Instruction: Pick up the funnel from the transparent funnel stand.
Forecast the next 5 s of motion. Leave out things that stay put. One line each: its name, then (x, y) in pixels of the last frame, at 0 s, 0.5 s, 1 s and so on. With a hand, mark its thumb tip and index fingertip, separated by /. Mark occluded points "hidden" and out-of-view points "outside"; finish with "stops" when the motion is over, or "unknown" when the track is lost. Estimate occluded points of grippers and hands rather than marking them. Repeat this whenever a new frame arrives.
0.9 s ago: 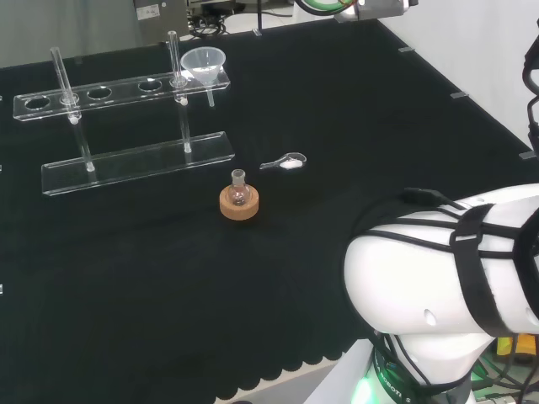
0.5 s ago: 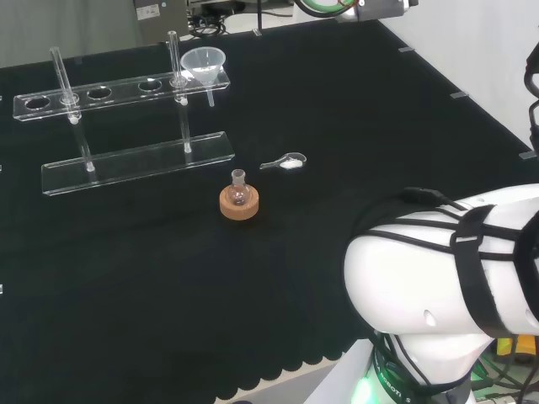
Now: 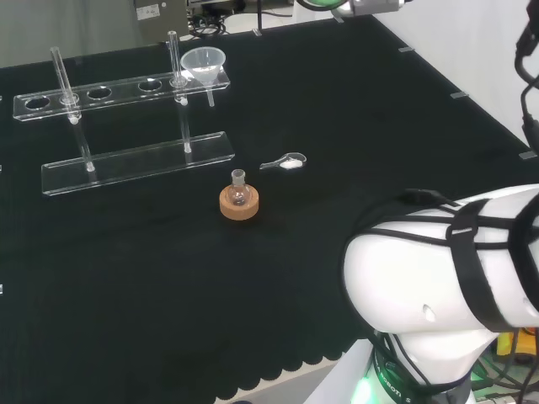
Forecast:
white robot hand: outside outside outside outside (190, 47)/(195, 17) (187, 62)/(193, 27) (188, 74)/(191, 36) (192, 81)/(193, 42) (196, 85)/(194, 45) (200, 86)/(195, 48) (204, 87)/(195, 50)

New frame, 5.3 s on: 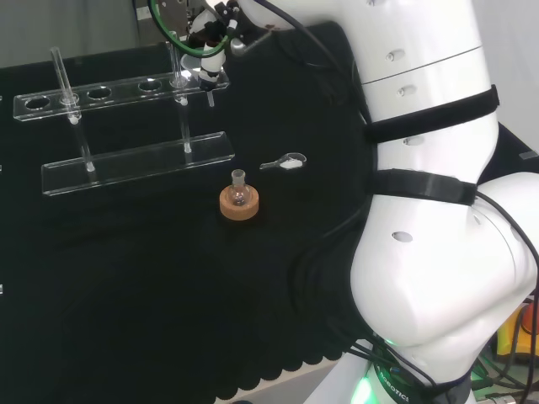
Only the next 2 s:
translucent plastic funnel: (205, 69) (205, 69) (205, 70) (204, 47) (206, 19)
white robot hand: (206, 88)/(195, 52) (206, 86)/(195, 53) (206, 84)/(196, 54) (205, 64)/(195, 33) (208, 37)/(198, 8)

